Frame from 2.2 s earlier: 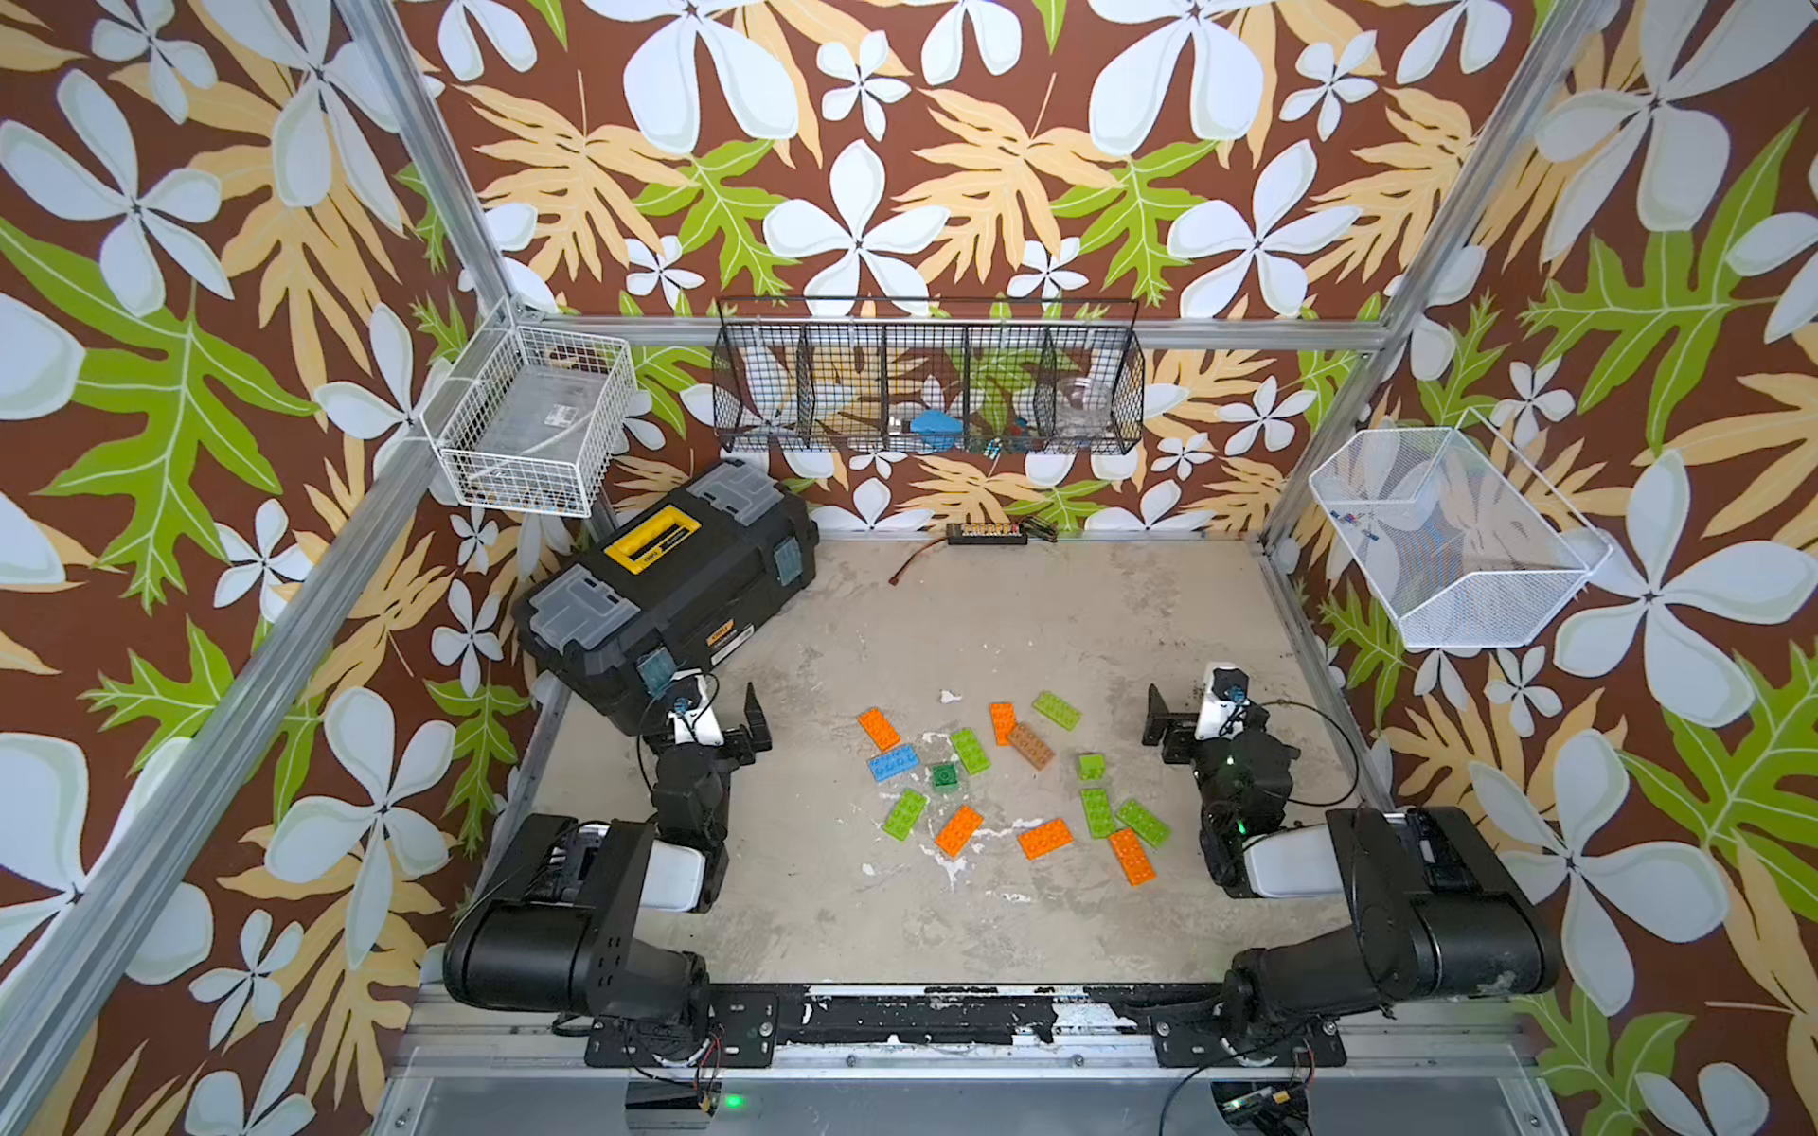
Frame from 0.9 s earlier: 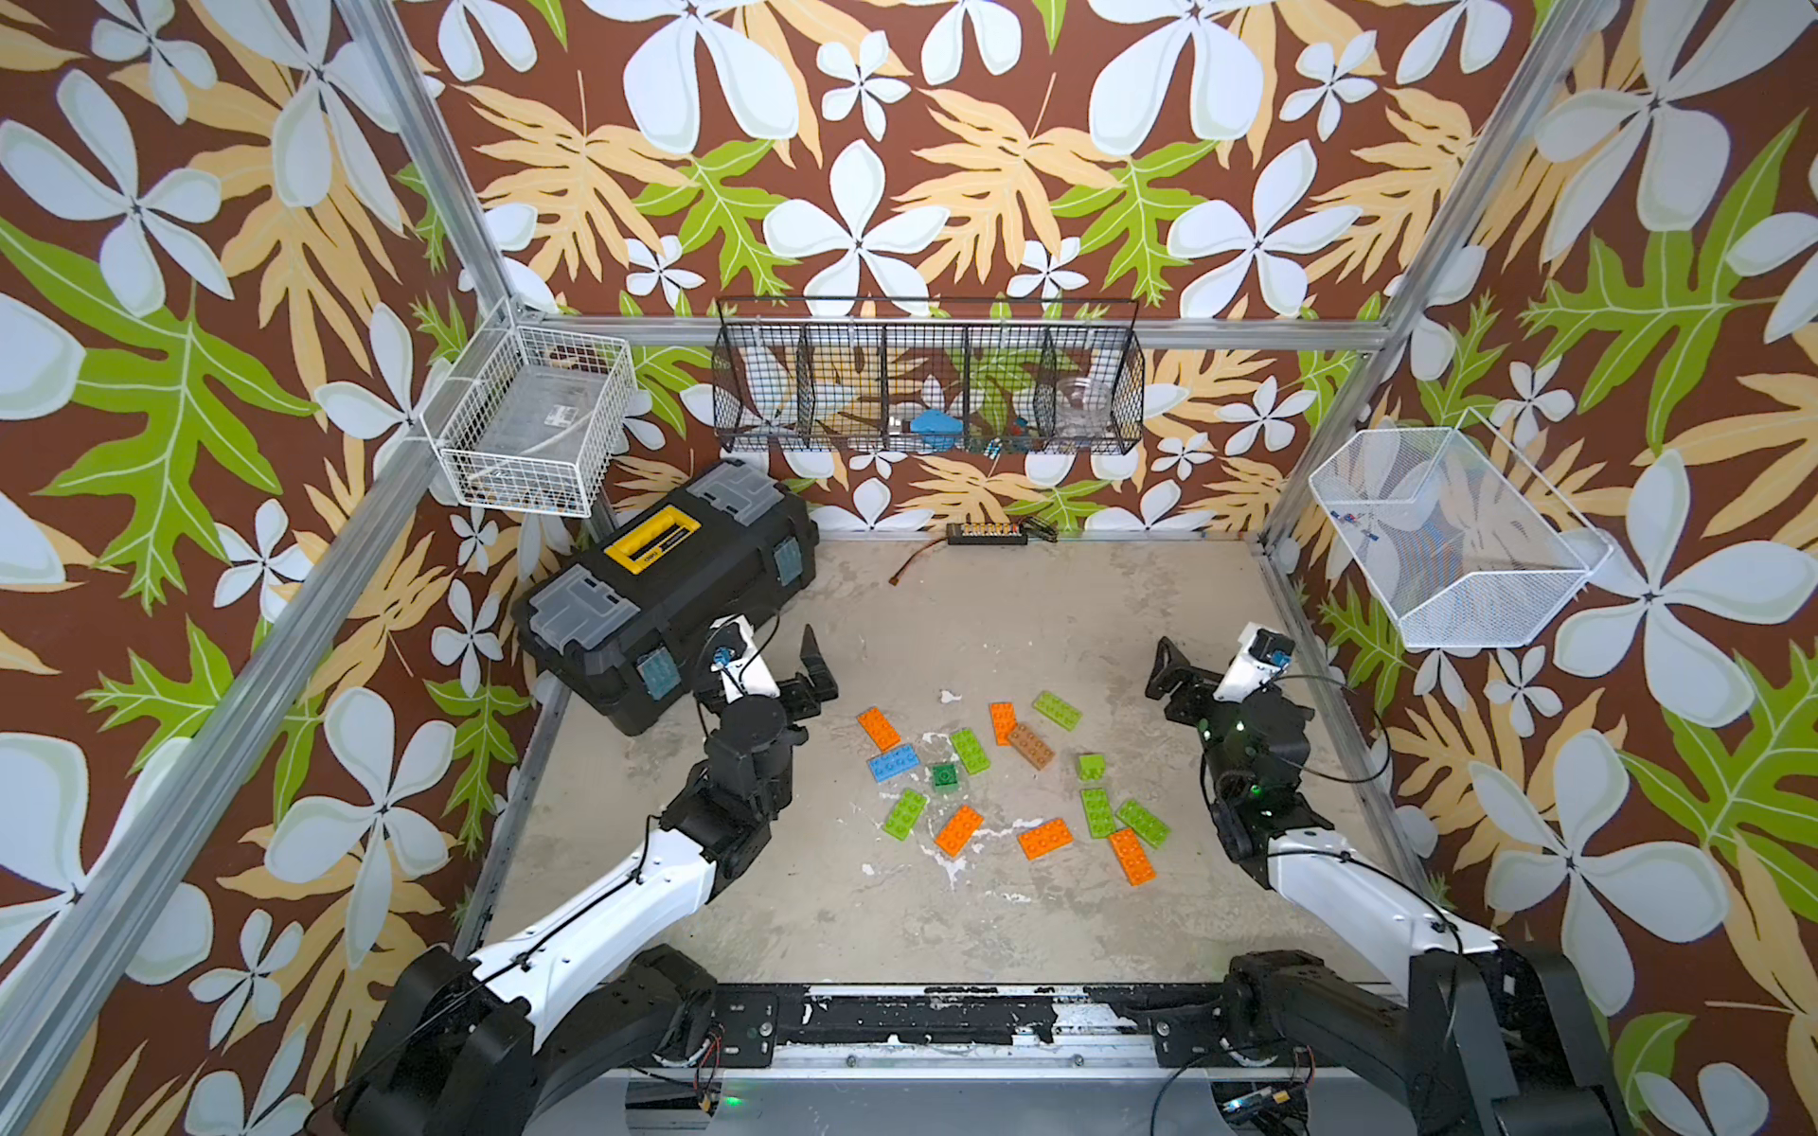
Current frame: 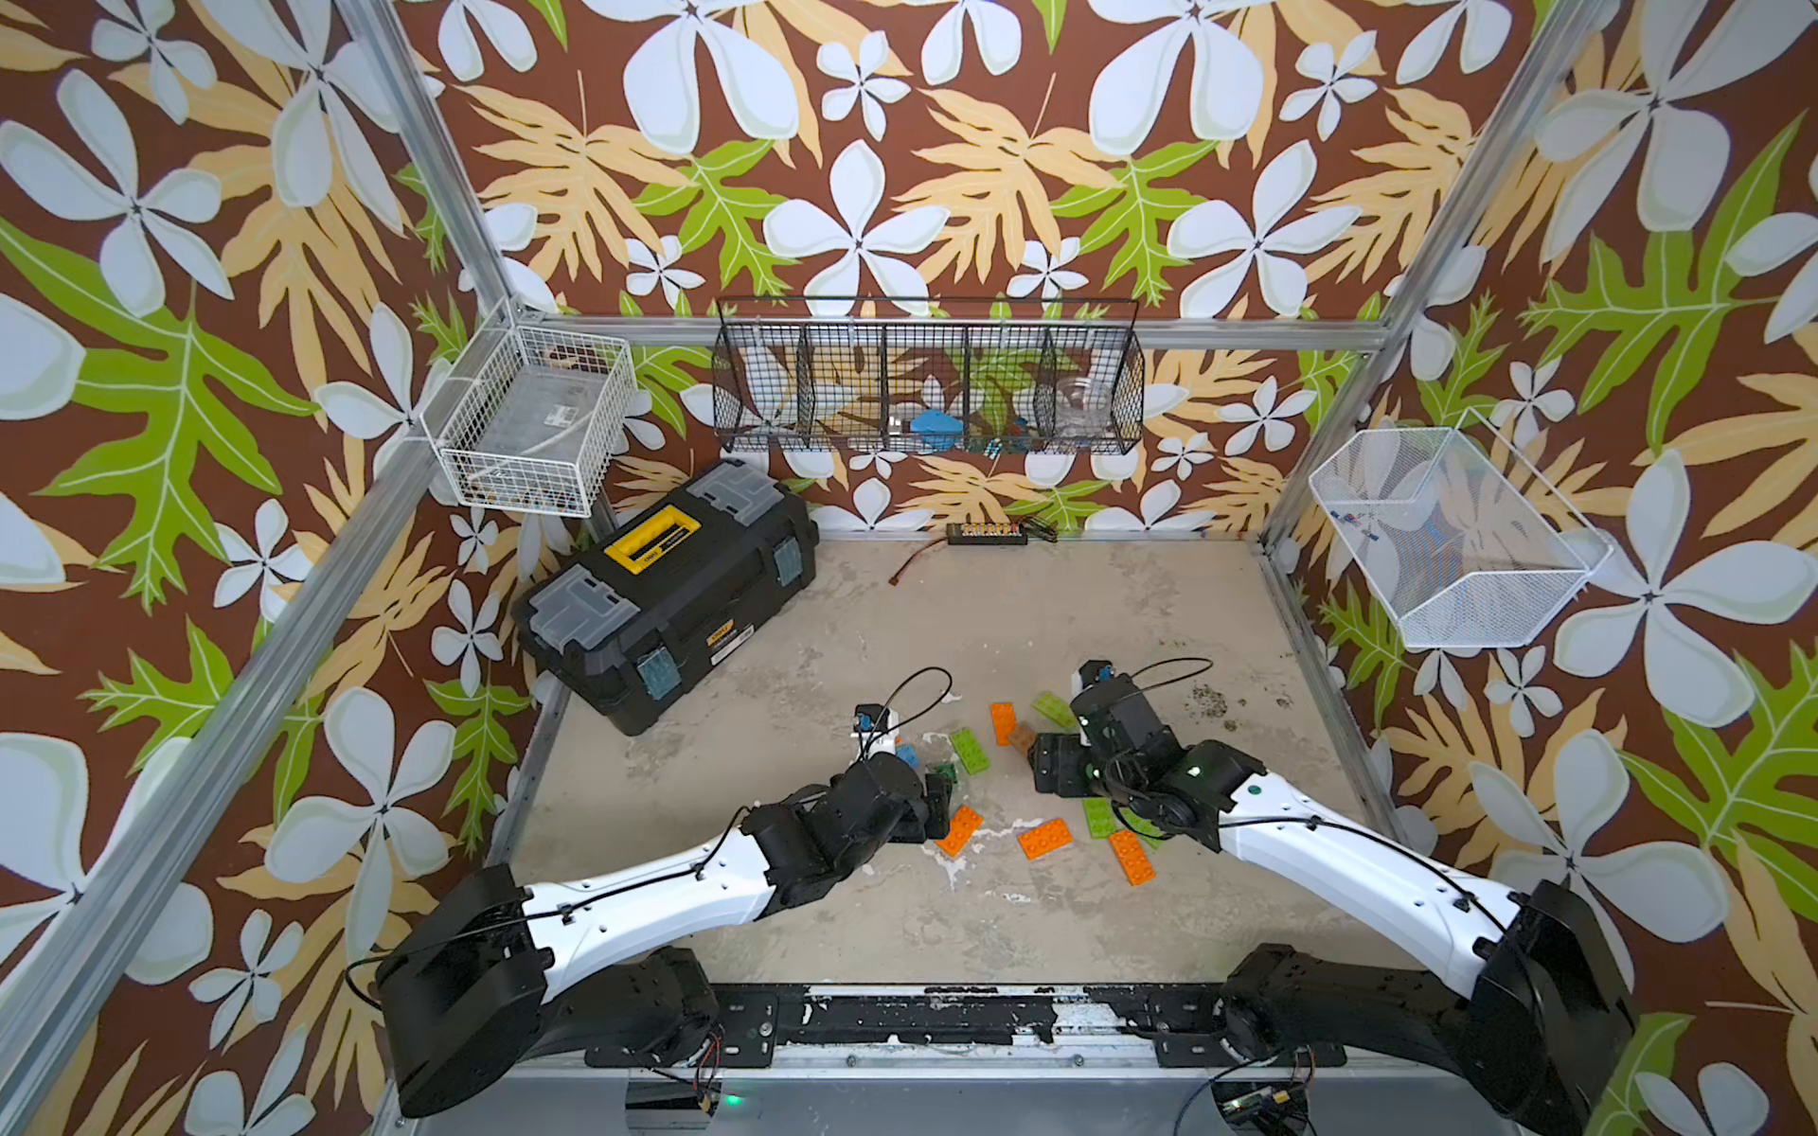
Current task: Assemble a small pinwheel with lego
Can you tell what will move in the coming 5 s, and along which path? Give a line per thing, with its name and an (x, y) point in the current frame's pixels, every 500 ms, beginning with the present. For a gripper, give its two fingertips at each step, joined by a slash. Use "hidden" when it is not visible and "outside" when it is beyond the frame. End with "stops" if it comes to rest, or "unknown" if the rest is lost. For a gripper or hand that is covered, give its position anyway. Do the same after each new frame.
orange lego brick: (957, 829) (957, 829) hidden (957, 829) hidden hidden hidden (994, 866) stops
robot's left gripper: (884, 783)/(948, 784) (840, 784)/(901, 769) (811, 791)/(868, 768) (815, 787)/(872, 765) (815, 790)/(872, 768) (818, 795)/(875, 774) (843, 802)/(905, 787) (869, 792)/(933, 789) stops
robot's right gripper: (1029, 754)/(1086, 754) (963, 802)/(1020, 803) (937, 832)/(993, 831) (934, 828)/(988, 827) (947, 835)/(997, 833) (969, 833)/(990, 833) (980, 868)/(1004, 866) (997, 837)/(1049, 842) (1018, 823)/(1079, 846) (1013, 831)/(1062, 852) (1017, 820)/(1049, 829)

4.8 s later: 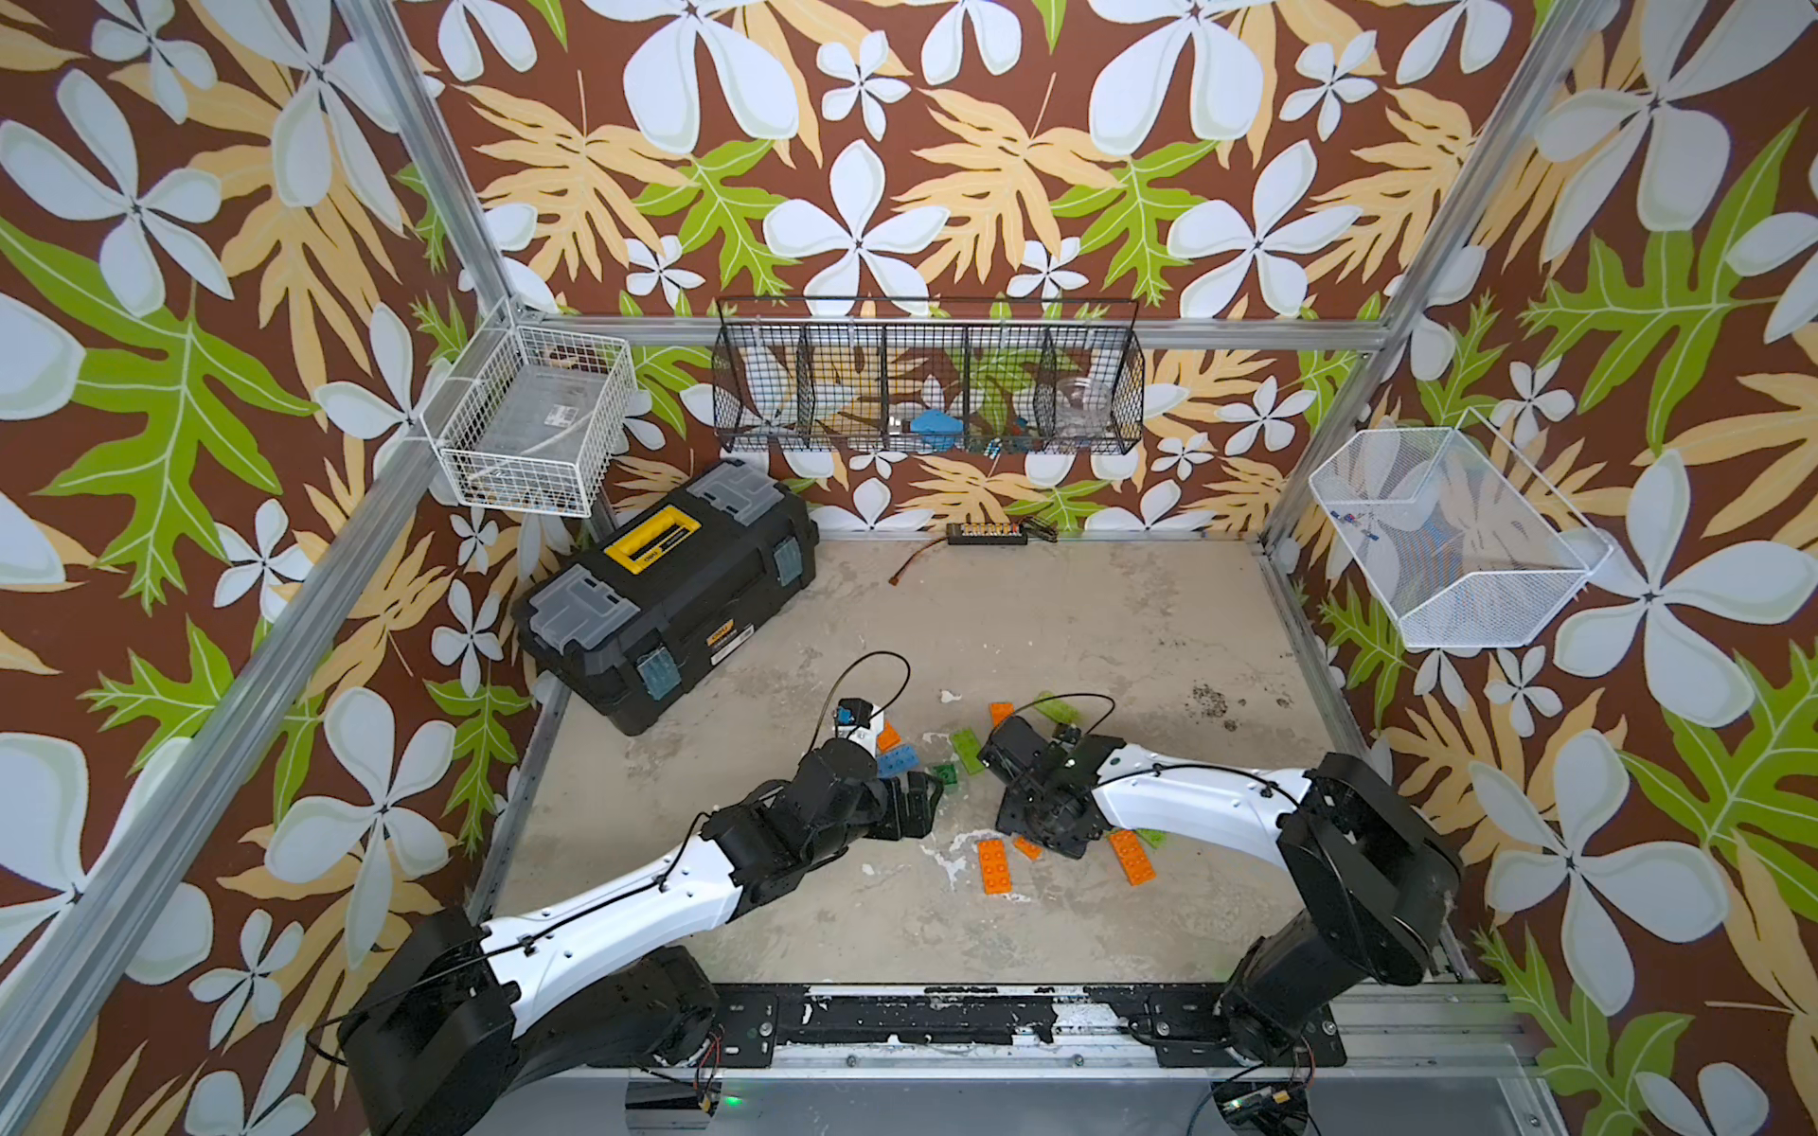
orange lego brick: (1042, 838) (1030, 828) (989, 811) stops
robot's left gripper: (877, 782)/(941, 785) (859, 778)/(924, 777) (823, 774)/(882, 759) (823, 787)/(881, 769) (825, 789)/(883, 772) (825, 788)/(883, 771) (851, 790)/(911, 782) (953, 816)/(1013, 831) stops
robot's right gripper: (1010, 820)/(1053, 835) (1017, 816)/(1037, 821) (969, 793)/(990, 793) (972, 806)/(992, 805) (975, 812)/(996, 811) (966, 812)/(999, 810) (1005, 784)/(1037, 782) (1084, 804)/(1104, 803) (1082, 815)/(1098, 813) stops

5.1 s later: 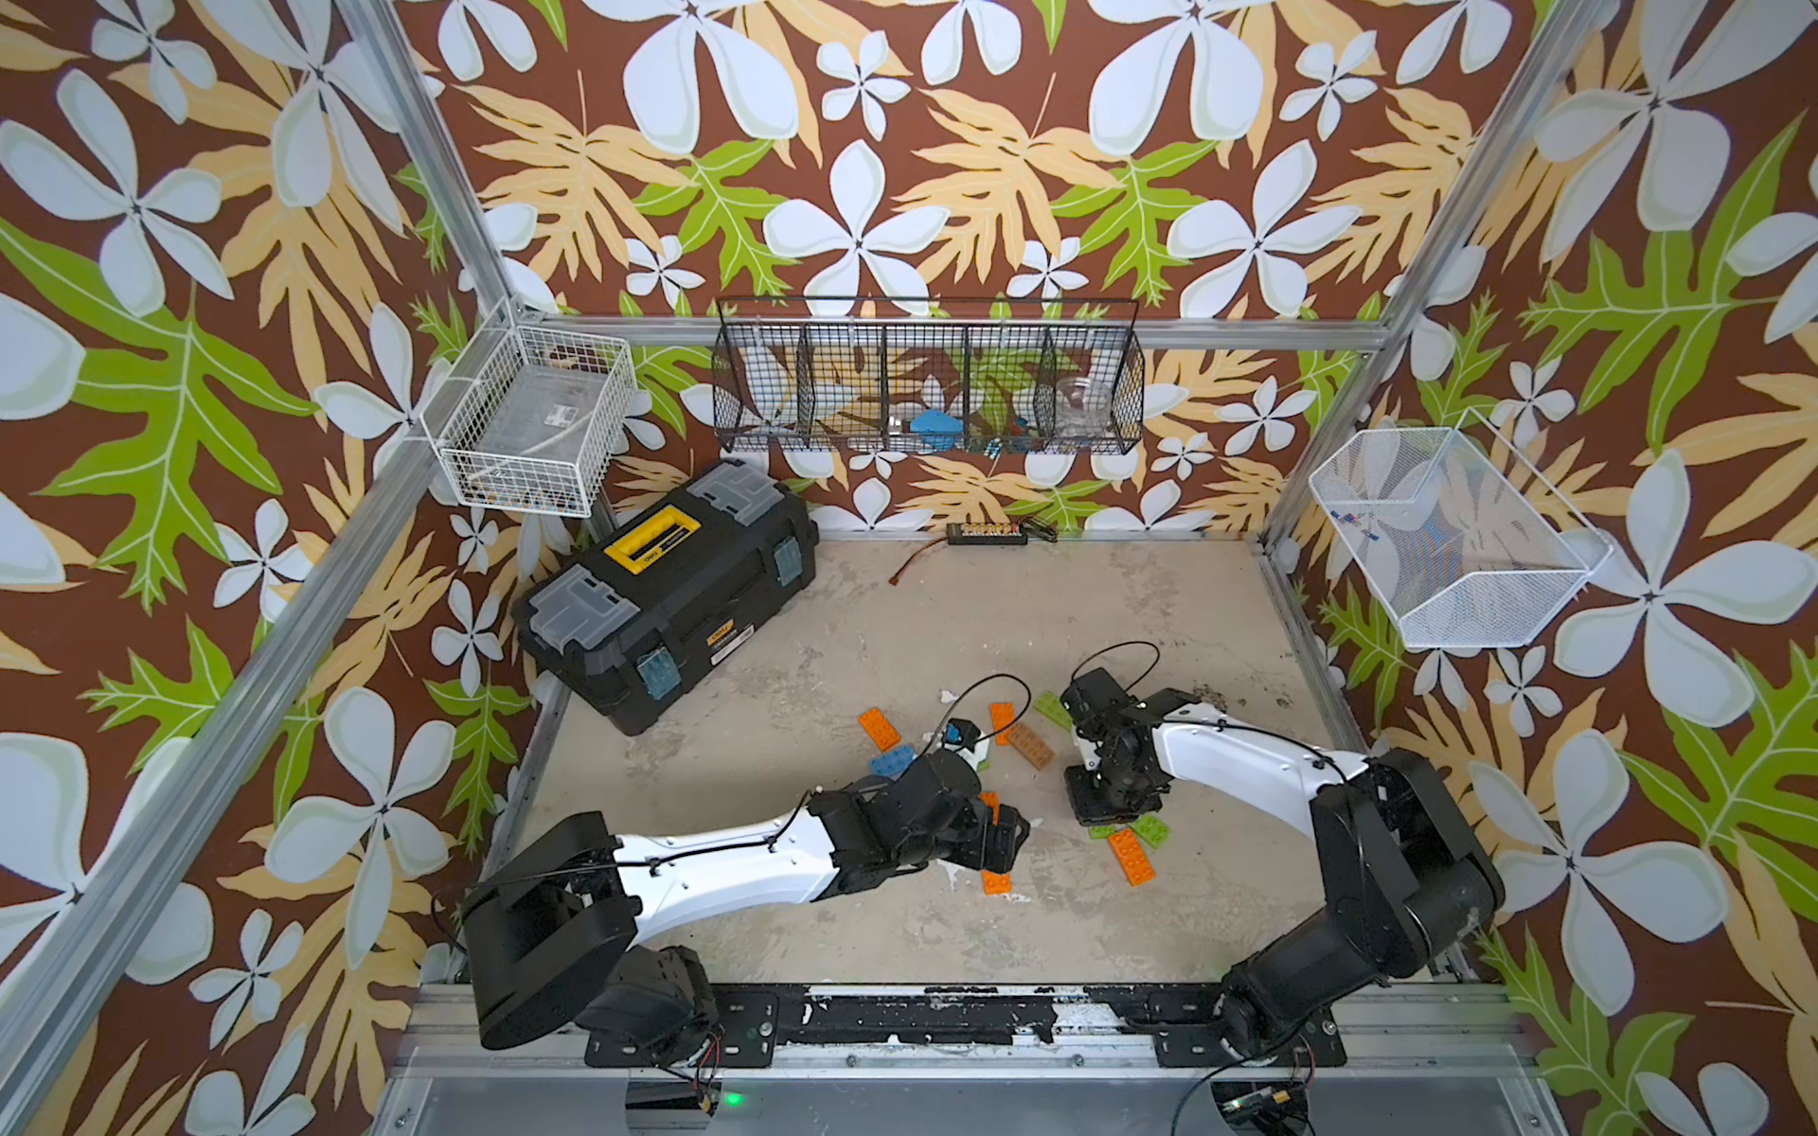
lime green lego brick: (1096, 809) (1077, 812) (1020, 824) (1009, 828) stops
robot's left gripper: (965, 814)/(1027, 830) (925, 811)/(987, 818) (897, 817)/(957, 817) (896, 817)/(956, 817) (895, 817)/(955, 818) (895, 819)/(956, 819) (903, 825)/(960, 825) (902, 825)/(959, 825) (900, 825)/(957, 825) (872, 811)/(927, 804) (865, 811)/(917, 802)
robot's right gripper: (1092, 823)/(1098, 822) (1070, 819)/(1075, 818) (1013, 833)/(1018, 832) (993, 849)/(998, 848) stops

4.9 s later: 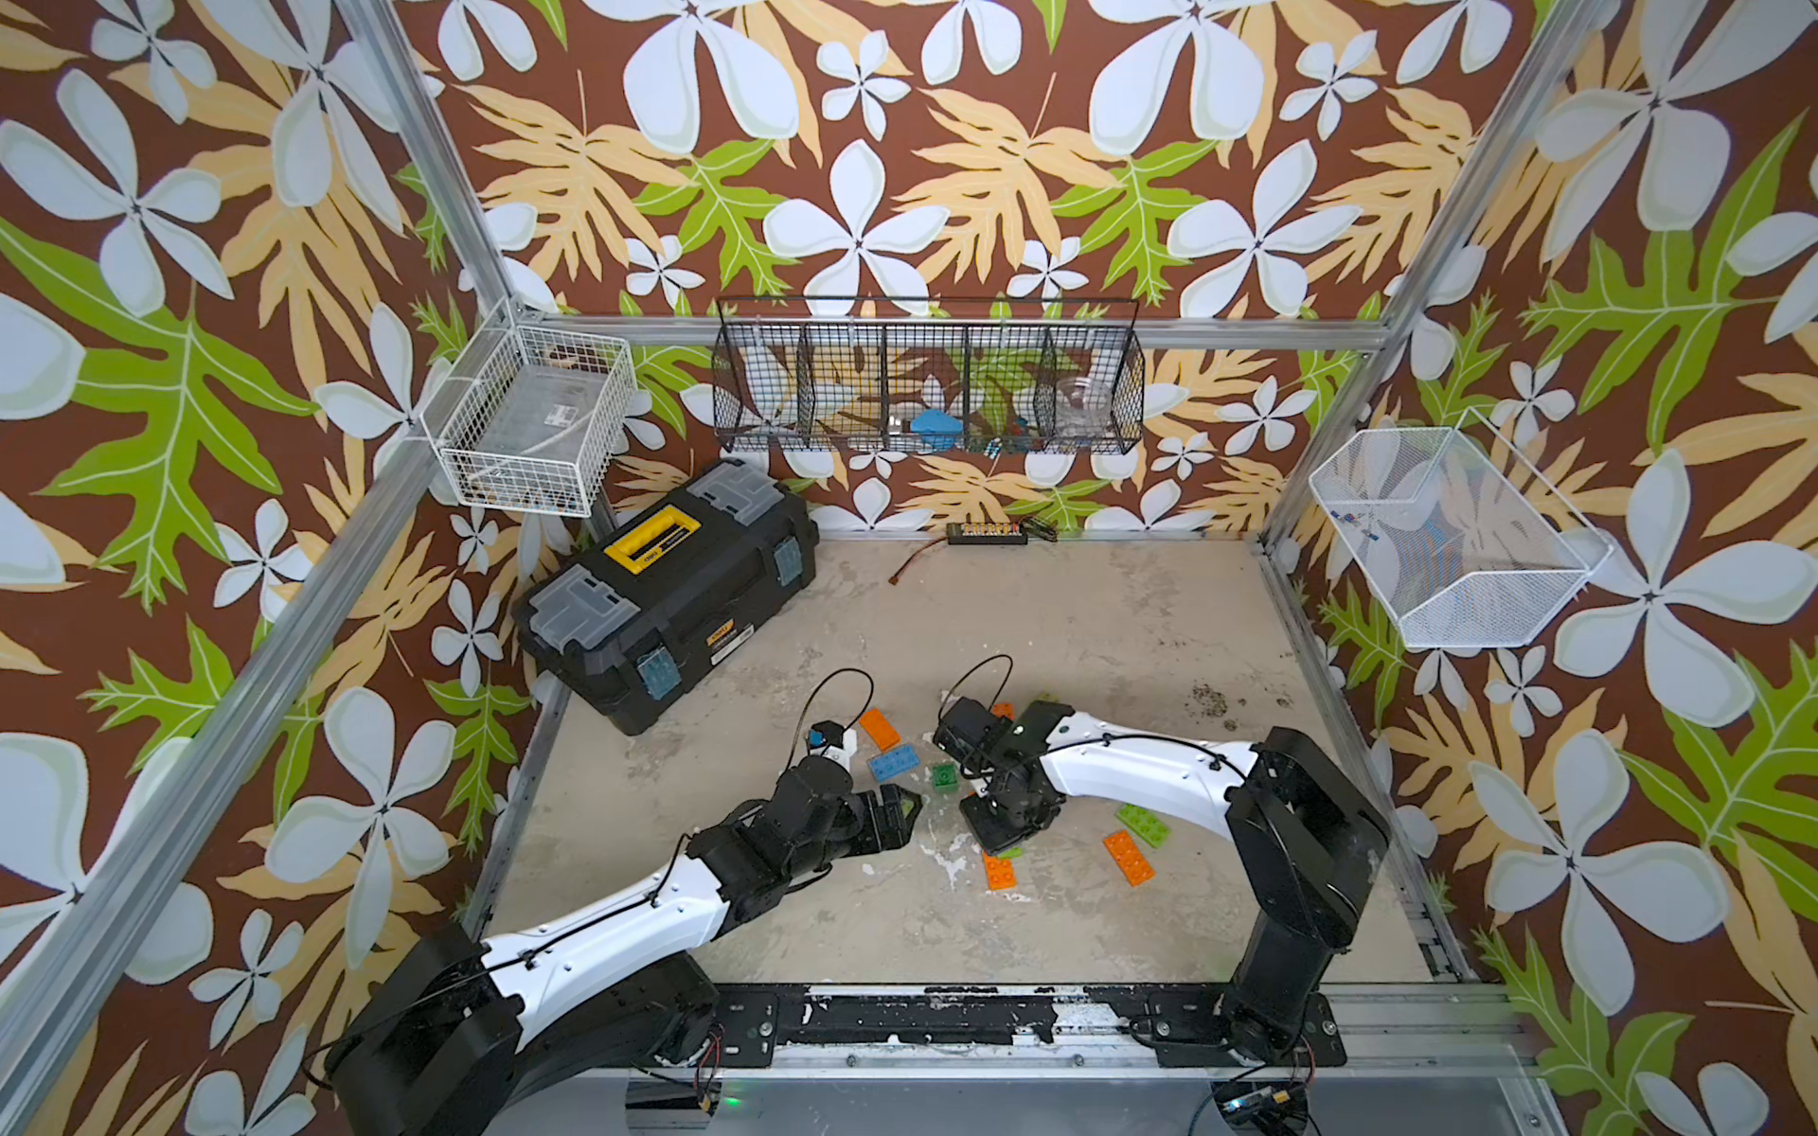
orange lego brick: (1128, 855) (1128, 855) (1128, 855) (1128, 855) (1128, 855) (1128, 855) (1125, 857) (1118, 862) (1094, 861) (1062, 852) hidden
robot's left gripper: (865, 810)/(919, 801) (875, 813)/(927, 806) (908, 821)/(961, 820) (915, 816)/(966, 816) (1004, 825)/(1058, 846) (1029, 828)/(1083, 853) (997, 822)/(1051, 843) (958, 819)/(1011, 832) (951, 830)/(1004, 843) (922, 822)/(970, 823) (906, 824)/(939, 810)
robot's right gripper: (999, 844)/(1003, 842) (1004, 833)/(1009, 831) (1012, 839)/(1022, 834) (1026, 815)/(1043, 809) (1128, 813)/(1157, 818) (1121, 801)/(1166, 815) (1106, 833)/(1151, 843) (1087, 845)/(1132, 855) (1057, 874)/(1100, 881) (1048, 849)/(1074, 848) (1055, 869)/(1070, 864)

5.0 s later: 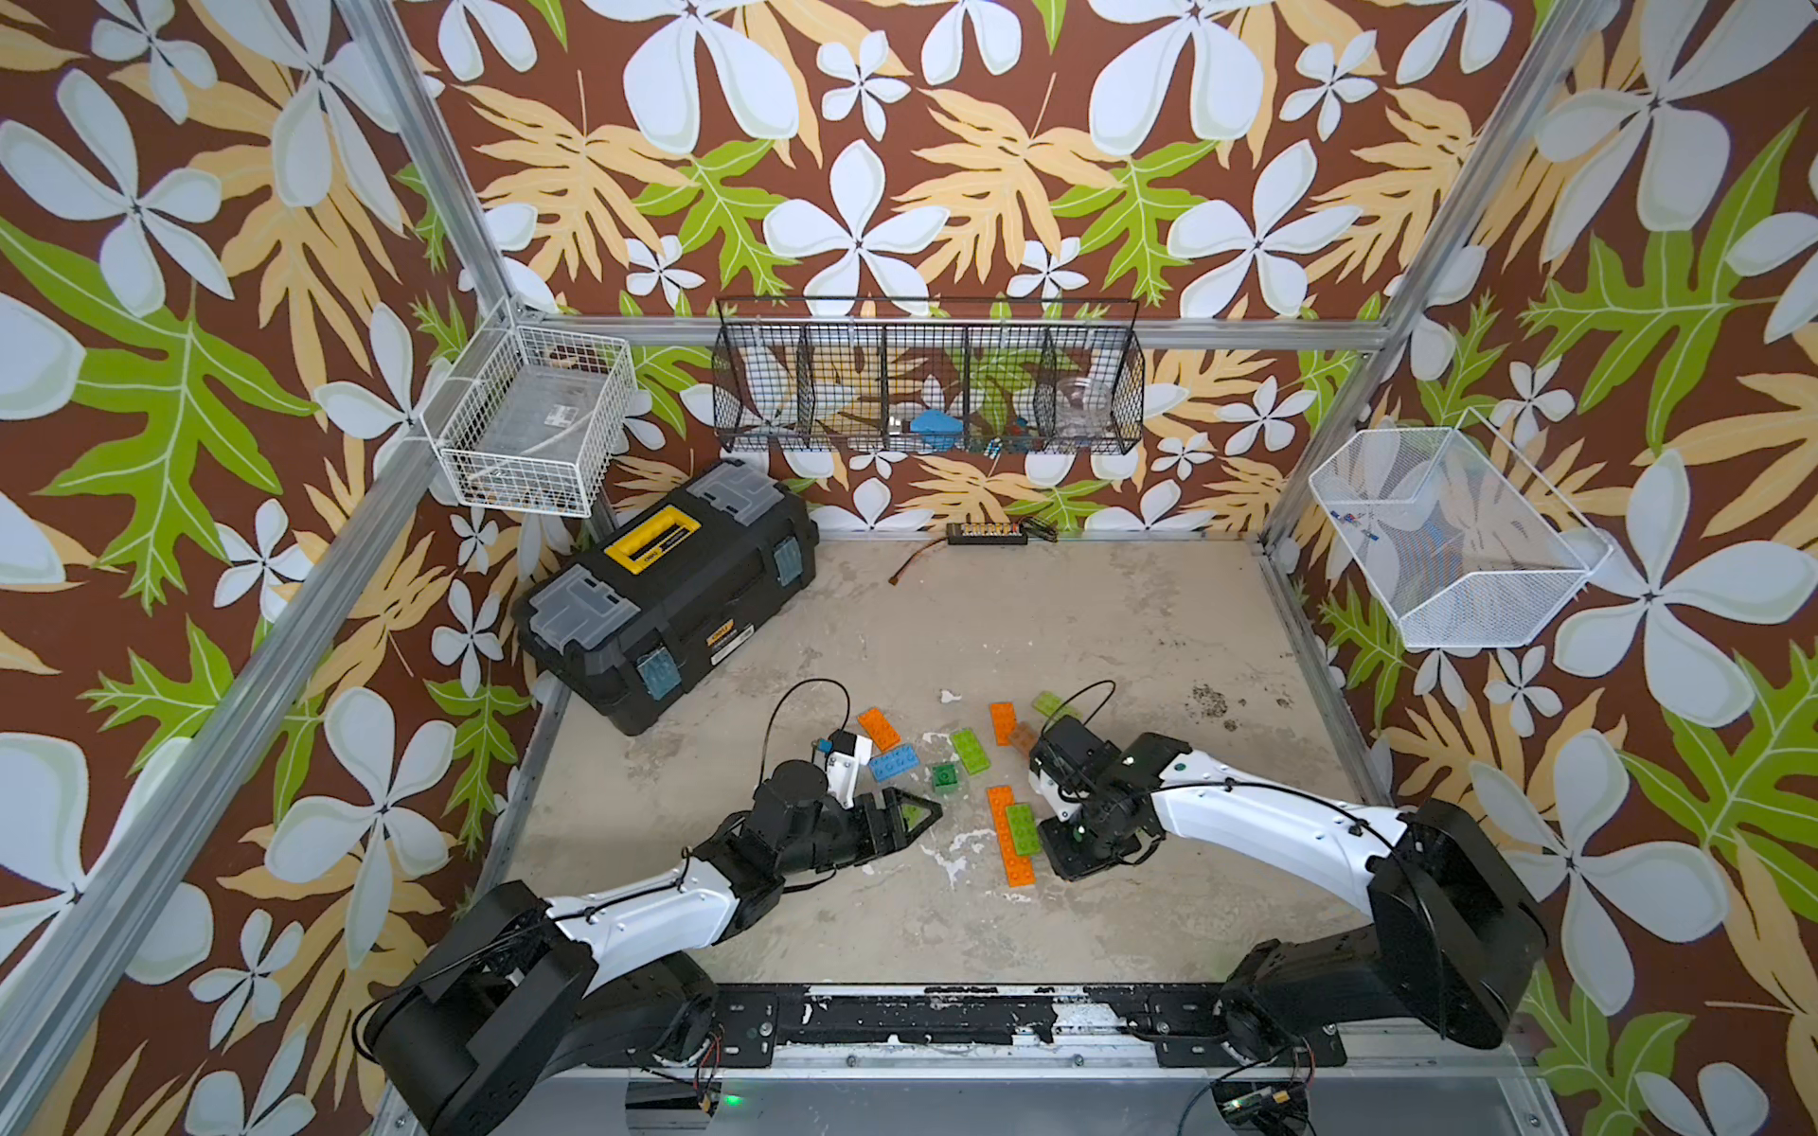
robot's left gripper: (906, 824)/(939, 810) (905, 824)/(937, 809) (907, 818)/(940, 805) (924, 837)/(974, 850) (915, 839)/(969, 857) (926, 822)/(982, 838) (909, 774)/(960, 778) stops
robot's right gripper: (1055, 869)/(1070, 864) (1057, 872)/(1070, 866) (1058, 874)/(1069, 868) (1063, 874)/(1070, 870) (1065, 875)/(1070, 872) (1065, 837)/(1070, 835) (1016, 781)/(1022, 780) (1005, 791)/(1011, 789) stops

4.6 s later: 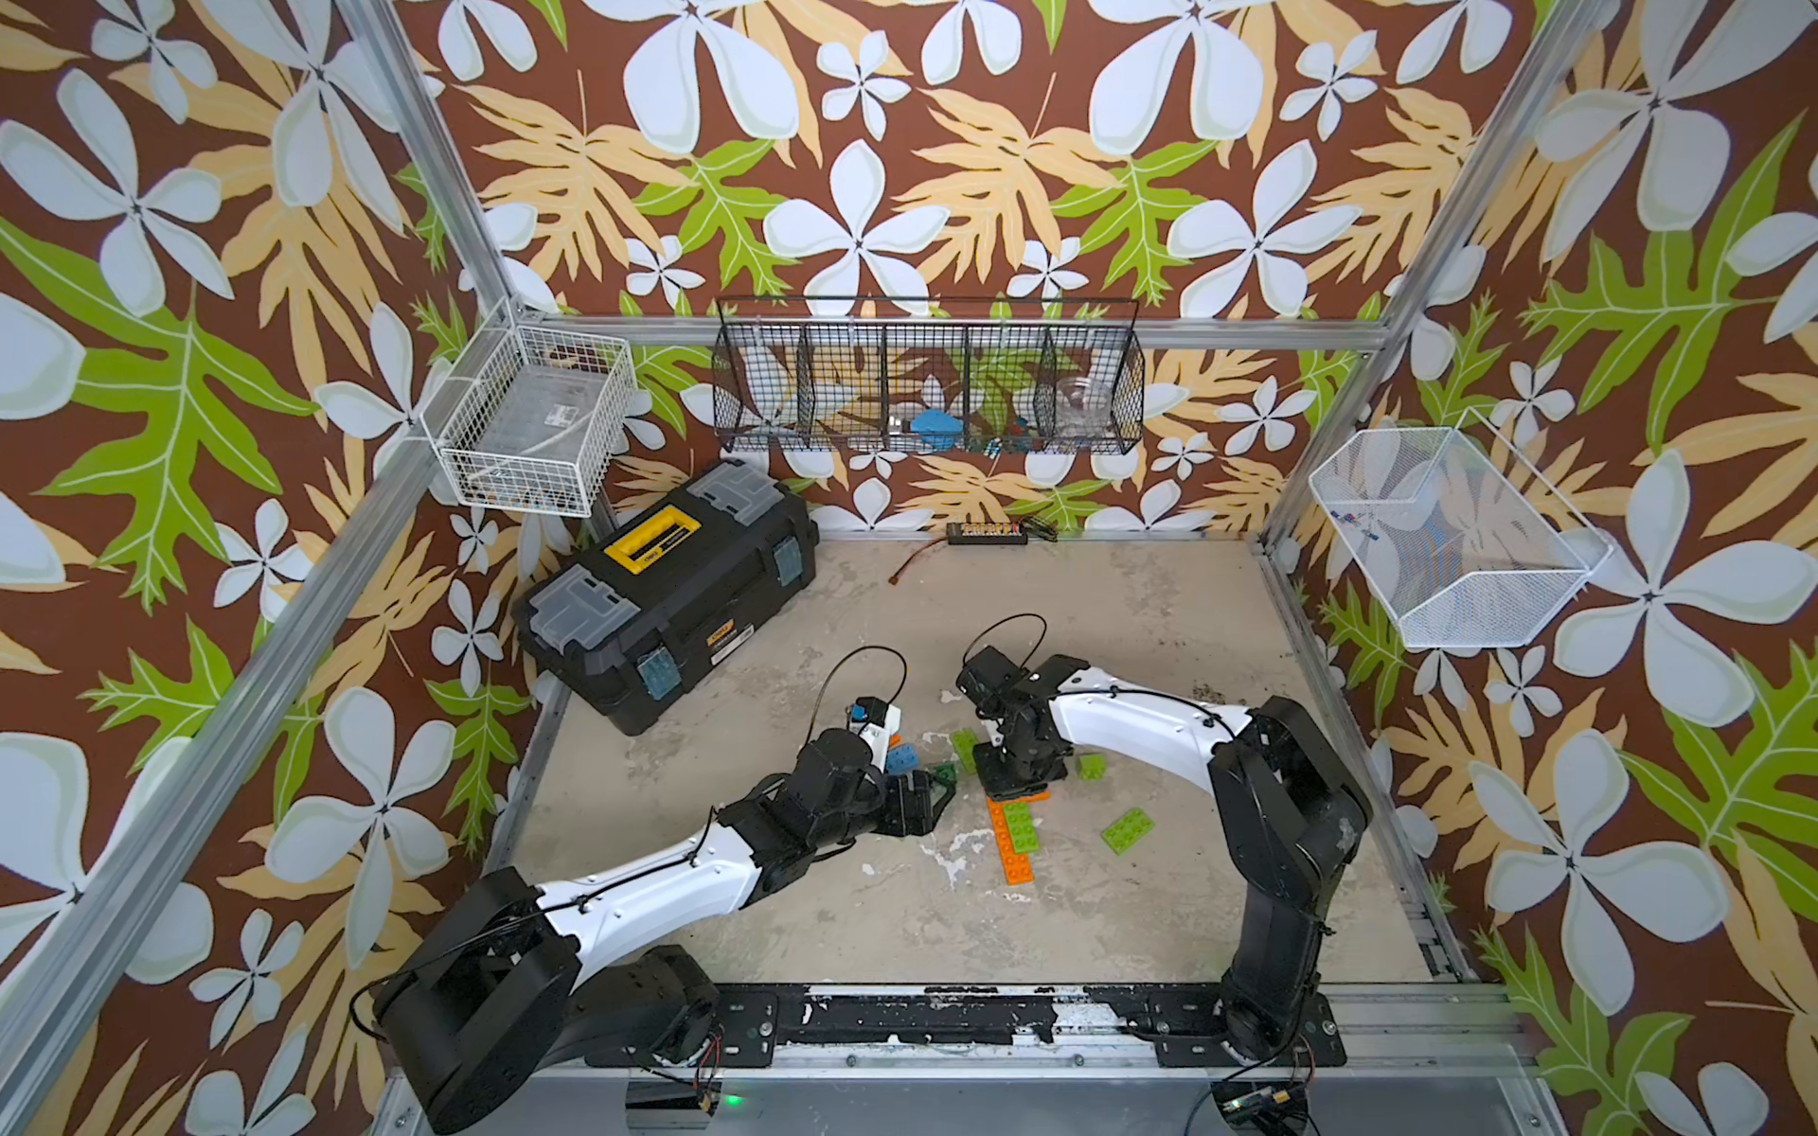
robot's right gripper: (1003, 801)/(1011, 799) (995, 782)/(1014, 778) (1011, 749)/(1025, 744) (996, 750)/(1009, 744) (976, 759)/(989, 753) (976, 766)/(987, 760) (979, 766)/(985, 763) (981, 767)/(987, 764) (992, 795)/(998, 792) stops

